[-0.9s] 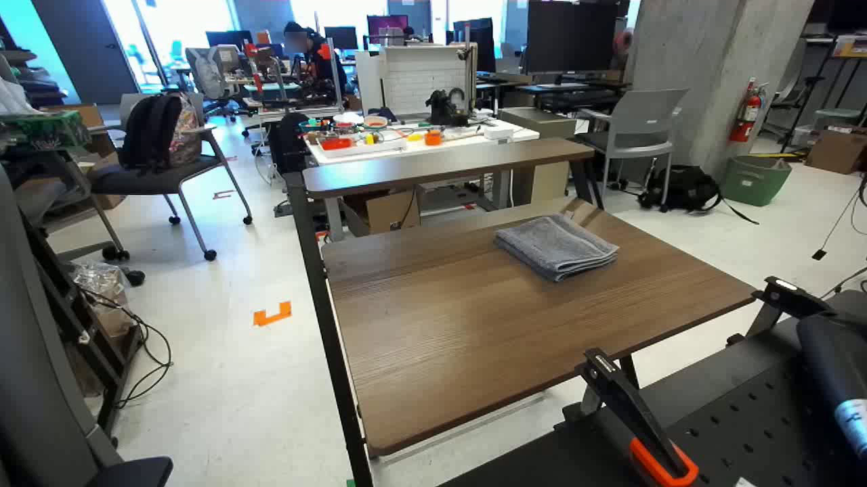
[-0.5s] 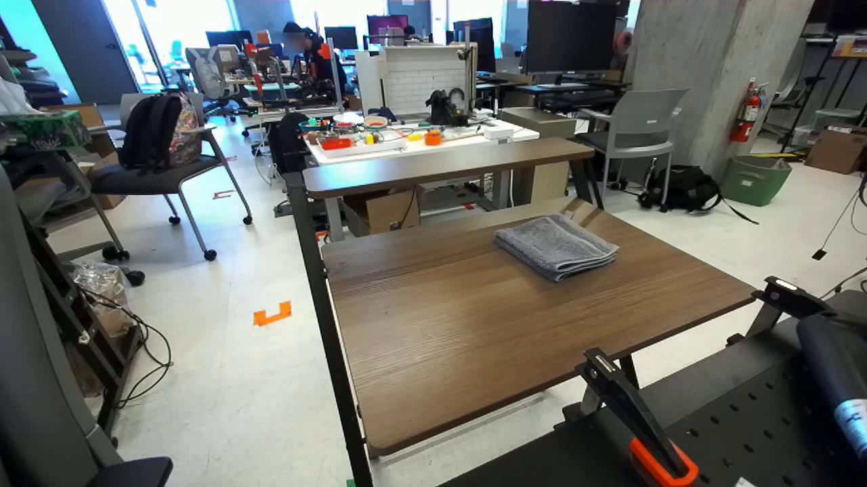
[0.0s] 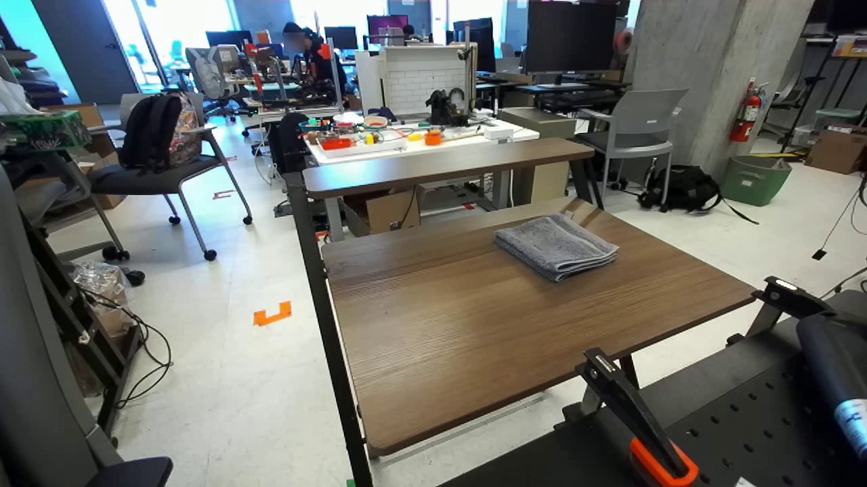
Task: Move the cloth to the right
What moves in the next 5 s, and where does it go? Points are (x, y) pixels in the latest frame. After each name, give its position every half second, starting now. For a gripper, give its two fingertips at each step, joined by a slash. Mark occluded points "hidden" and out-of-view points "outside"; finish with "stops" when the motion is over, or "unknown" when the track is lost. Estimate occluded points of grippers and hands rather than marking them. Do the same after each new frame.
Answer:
folded gray cloth: (557, 246) (557, 246) (557, 246) (557, 246) (557, 246) (557, 246) (557, 246) (557, 246) (557, 246) (552, 248) (526, 258)
gripper: outside outside/(822, 10) (761, 2)/outside (653, 75)/(563, 59) (603, 121)/(535, 103) (595, 158)/(539, 143) (598, 174)/(545, 160) (597, 196)/(545, 183) (590, 218)/(542, 207) (588, 241)/(541, 233) (573, 256)/(526, 253)

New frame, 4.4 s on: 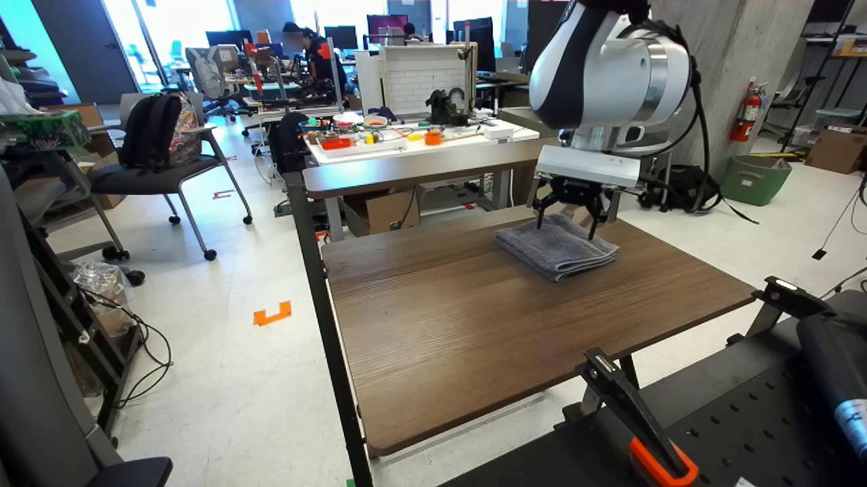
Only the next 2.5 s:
folded gray cloth: (557, 246) (531, 256) (506, 265) (483, 273) (465, 277) (450, 280)
gripper: (589, 237)/(541, 228) (578, 255)/(530, 251) (547, 266)/(499, 267) (506, 287)/(456, 291) (486, 283)/(435, 288) (505, 267)/(451, 273)

